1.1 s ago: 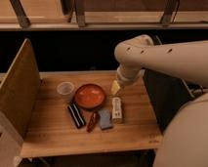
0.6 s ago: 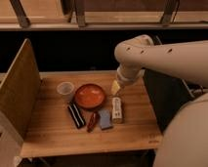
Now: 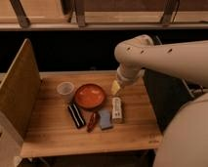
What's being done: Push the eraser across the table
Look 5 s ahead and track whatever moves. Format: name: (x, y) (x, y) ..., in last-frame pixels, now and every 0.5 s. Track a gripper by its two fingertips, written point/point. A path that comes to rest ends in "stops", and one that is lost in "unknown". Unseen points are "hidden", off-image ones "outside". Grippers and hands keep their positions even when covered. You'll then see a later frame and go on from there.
robot's right gripper: (115, 95)/(131, 85) (116, 94)/(130, 86) (116, 94)/(130, 86) (119, 94)/(126, 90) (113, 103)/(114, 102) (112, 104)/(113, 103) (96, 110)/(96, 109) (89, 115)/(90, 114) (85, 117)/(85, 116) (82, 118)/(83, 117) (86, 119)/(86, 118)

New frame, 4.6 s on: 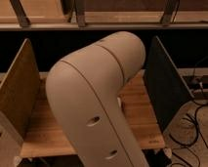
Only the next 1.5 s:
robot's right gripper: (83, 118)/(84, 117) (86, 120)/(86, 119) (79, 118)/(80, 117) (69, 115)/(69, 114)

